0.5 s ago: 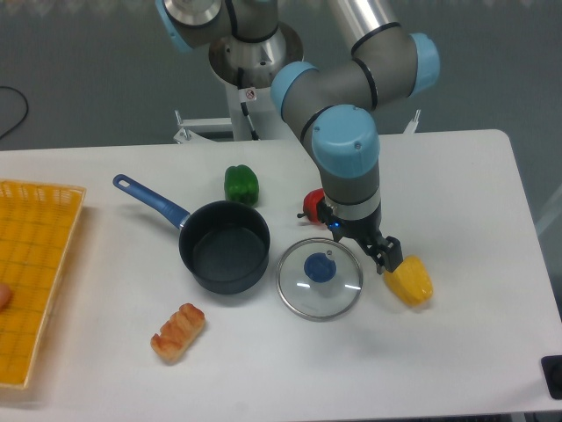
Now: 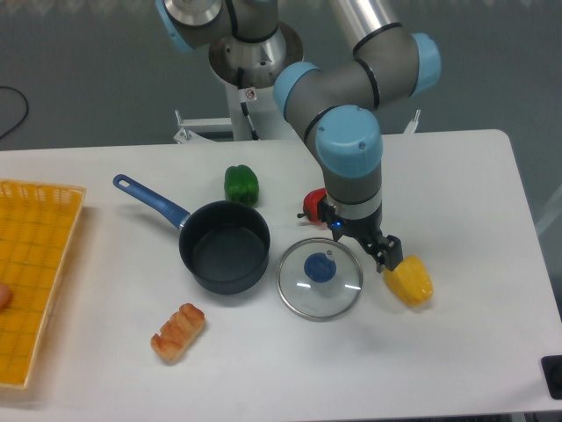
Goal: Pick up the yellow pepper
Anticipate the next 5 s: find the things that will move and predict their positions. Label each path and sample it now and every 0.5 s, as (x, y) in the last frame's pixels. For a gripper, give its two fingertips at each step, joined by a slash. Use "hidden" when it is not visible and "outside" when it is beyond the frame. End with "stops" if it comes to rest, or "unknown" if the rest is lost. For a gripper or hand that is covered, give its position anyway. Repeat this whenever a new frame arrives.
gripper: (382, 269)/(340, 241) (401, 258)/(356, 233) (445, 236)/(396, 220) (457, 229)/(407, 229) (470, 240)/(426, 255) (450, 267)/(407, 285) (442, 272)/(399, 289) (433, 277)/(391, 292) (437, 272)/(395, 288) (432, 274)/(395, 289) (426, 276)/(400, 286)

